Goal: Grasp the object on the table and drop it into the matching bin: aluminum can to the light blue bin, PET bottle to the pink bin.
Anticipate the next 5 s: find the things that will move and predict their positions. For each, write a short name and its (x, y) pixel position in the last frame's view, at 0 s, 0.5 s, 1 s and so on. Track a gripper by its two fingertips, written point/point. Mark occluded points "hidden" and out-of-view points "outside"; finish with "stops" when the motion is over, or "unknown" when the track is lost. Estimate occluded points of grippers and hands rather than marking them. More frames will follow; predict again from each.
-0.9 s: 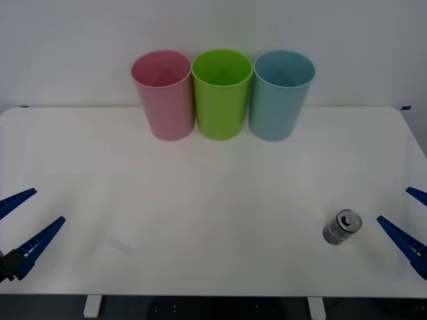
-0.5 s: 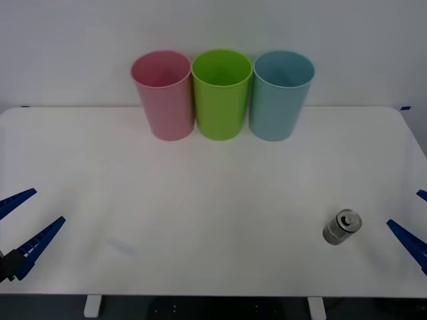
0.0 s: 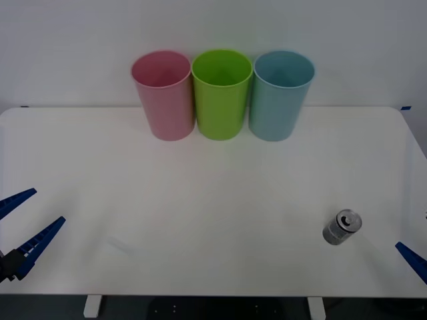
black aluminum can: (342, 227) (342, 227) (342, 227) (342, 227) (342, 227) (342, 227) (342, 227) (337, 224) (339, 218) (344, 183) (349, 148)
robot's right gripper: (402, 246)/outside (396, 261)/outside (381, 269)/(413, 245) (352, 258)/(381, 237) (329, 245)/(359, 226) (316, 233)/(345, 215) (315, 227)/(341, 213) (327, 219)/(330, 218) (328, 208)/(330, 207) (331, 174)/(333, 173) (336, 141)/(338, 140)

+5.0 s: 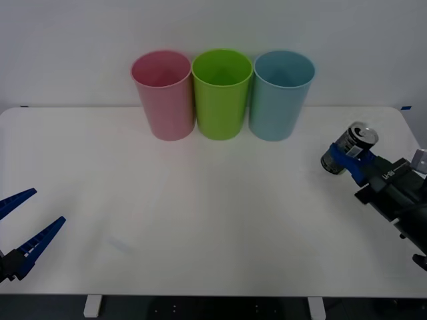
black aluminum can: (349, 148) (355, 103) (342, 70) (322, 52) (306, 43) (296, 37) hidden hidden hidden hidden hidden
robot's right gripper: (336, 141)/(338, 140) (341, 95)/(343, 94) (328, 64)/(330, 63) (307, 46)/(309, 45) (289, 37)/(291, 36) (287, 32)/(289, 32) (273, 34)/(301, 31) (273, 42)/(308, 37) (284, 66)/(317, 56) (304, 110)/(334, 93) (324, 159)/(350, 131)

